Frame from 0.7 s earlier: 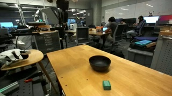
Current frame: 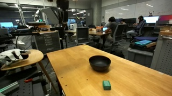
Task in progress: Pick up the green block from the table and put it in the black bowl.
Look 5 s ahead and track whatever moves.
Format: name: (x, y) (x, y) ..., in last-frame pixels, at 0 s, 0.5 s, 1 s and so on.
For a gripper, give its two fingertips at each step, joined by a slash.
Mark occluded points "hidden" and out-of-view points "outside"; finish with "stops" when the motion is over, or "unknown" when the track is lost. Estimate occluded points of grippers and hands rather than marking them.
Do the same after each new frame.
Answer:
gripper: (64, 27)/(61, 24) (63, 30)/(57, 27) (66, 35)/(57, 33) (73, 38)/(61, 39) (80, 48)/(66, 49) (87, 61)/(72, 62) (93, 72)/(78, 72) (107, 75)/(91, 76) (112, 83)/(96, 83) (111, 84)/(100, 84) (110, 84)/(104, 85)

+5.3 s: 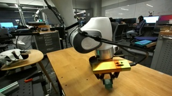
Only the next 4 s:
green block: (108, 84) (109, 70) (107, 59) (104, 55) (101, 60) (98, 63) (98, 64) stops
gripper: (111, 83)/(104, 83) (111, 71)/(104, 72) (112, 55)/(106, 56) (105, 55)/(100, 56) (101, 59)/(96, 60) (101, 64)/(95, 64) (107, 58)/(97, 58) (109, 46)/(97, 47) (108, 39)/(97, 39)

